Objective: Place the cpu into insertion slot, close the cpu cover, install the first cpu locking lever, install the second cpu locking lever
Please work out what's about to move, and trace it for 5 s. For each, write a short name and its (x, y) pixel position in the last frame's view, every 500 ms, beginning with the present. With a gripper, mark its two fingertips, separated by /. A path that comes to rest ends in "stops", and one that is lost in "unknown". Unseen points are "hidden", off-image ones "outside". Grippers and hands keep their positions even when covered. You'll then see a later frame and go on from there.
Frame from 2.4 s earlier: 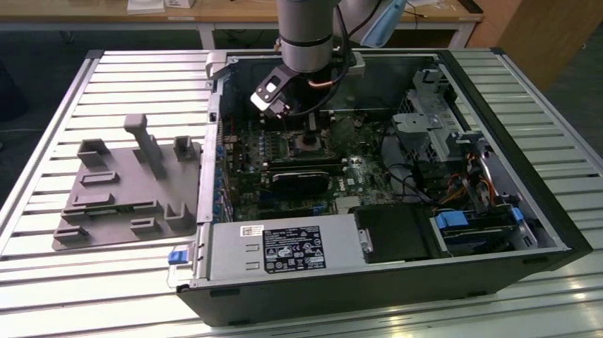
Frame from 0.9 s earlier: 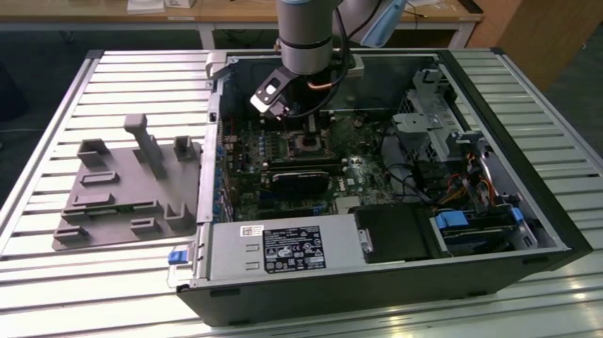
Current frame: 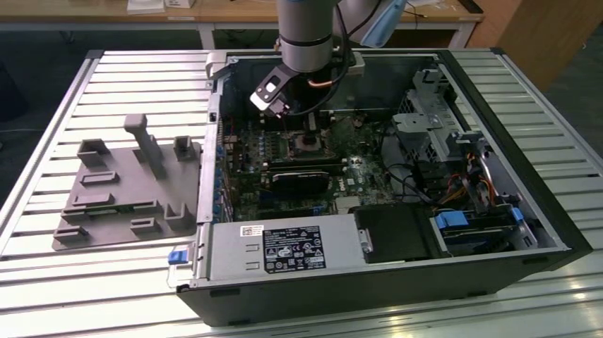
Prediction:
gripper: (310, 144)/(310, 144) (311, 140)/(311, 140) (311, 135)/(311, 135) (312, 132)/(312, 132) (312, 131)/(312, 130) (312, 130)/(312, 130) (312, 130)/(312, 130) (312, 128)/(312, 128) (313, 126)/(312, 126) (313, 126)/(313, 126) (318, 126)/(318, 126)

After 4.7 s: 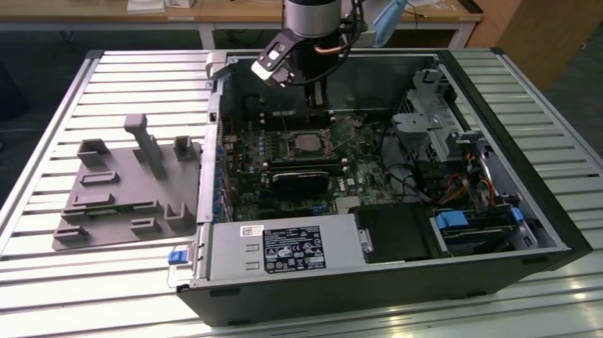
gripper: (315, 126)/(315, 126) (321, 125)/(321, 125) (327, 125)/(327, 125) (333, 125)/(333, 125) (340, 124)/(340, 124) (348, 124)/(348, 124) (356, 124)/(356, 123) (362, 123)/(362, 123) (363, 127)/(363, 127) stops

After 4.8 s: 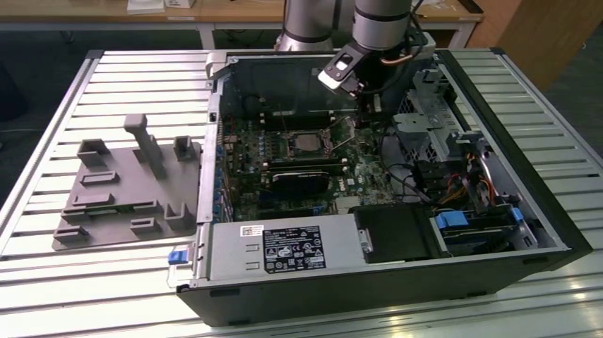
metal CPU socket cover: (340, 134) (340, 134) (340, 134) (339, 133) (338, 133) (337, 132) (336, 131) (335, 131) (333, 130) (330, 129) (327, 129)
gripper: (361, 130)/(361, 130) (361, 131)/(361, 131) (361, 131)/(361, 131) (358, 131)/(358, 131) (355, 131)/(355, 131) (351, 132)/(351, 131) (348, 132)/(348, 131) (347, 132)/(347, 131) (345, 132)/(345, 132) (341, 132)/(341, 132) (337, 132)/(337, 132)

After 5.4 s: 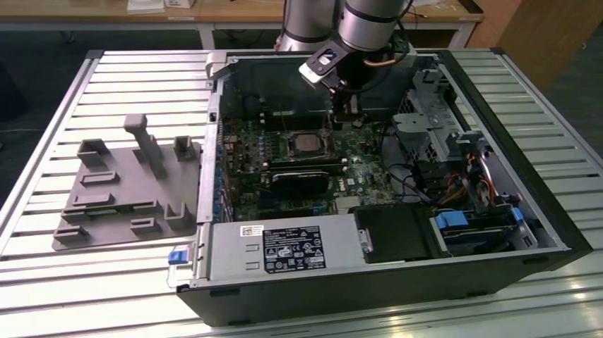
metal CPU socket cover: (325, 129) (322, 129) (319, 130) (317, 131) (314, 132) (311, 134) stops
gripper: (334, 132)/(334, 132) (331, 132)/(331, 132) (329, 133)/(329, 133) (327, 133)/(327, 133) (325, 134)/(325, 134) (322, 135)/(322, 135) (318, 137)/(318, 136) (314, 137)/(314, 137) stops

